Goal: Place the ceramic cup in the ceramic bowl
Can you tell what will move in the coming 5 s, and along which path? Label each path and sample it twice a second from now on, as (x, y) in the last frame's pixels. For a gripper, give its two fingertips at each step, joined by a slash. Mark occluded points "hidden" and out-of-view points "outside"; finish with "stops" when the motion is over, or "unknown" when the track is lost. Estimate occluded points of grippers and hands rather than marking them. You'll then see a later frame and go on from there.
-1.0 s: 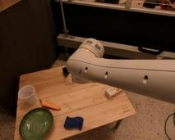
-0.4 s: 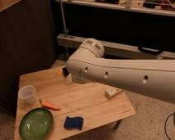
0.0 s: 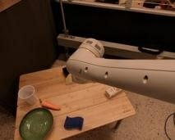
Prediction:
robot's right gripper: (69, 82)/(93, 79) (69, 82)/(93, 79) (69, 82)/(93, 79) (57, 78)/(79, 78) (37, 84)/(61, 82) (31, 90)/(54, 87) (26, 90)/(49, 87) (26, 94)/(48, 91) (23, 92)/(45, 89) (25, 93)/(44, 91) (30, 93)/(37, 92)

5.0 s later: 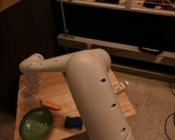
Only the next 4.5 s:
translucent white cup: (28, 96) (24, 99) (22, 96) (21, 91) (29, 99) (34, 114) (30, 120) (29, 124) (31, 124) (34, 124)
robot's right gripper: (30, 93)/(37, 92) (28, 95)/(33, 94) (26, 93)/(32, 92) (26, 86)/(33, 85) (37, 94)/(44, 93) (39, 110)/(46, 108) (35, 117)/(40, 113) (31, 120)/(40, 114) (26, 124)/(47, 111) (26, 124)/(48, 111)

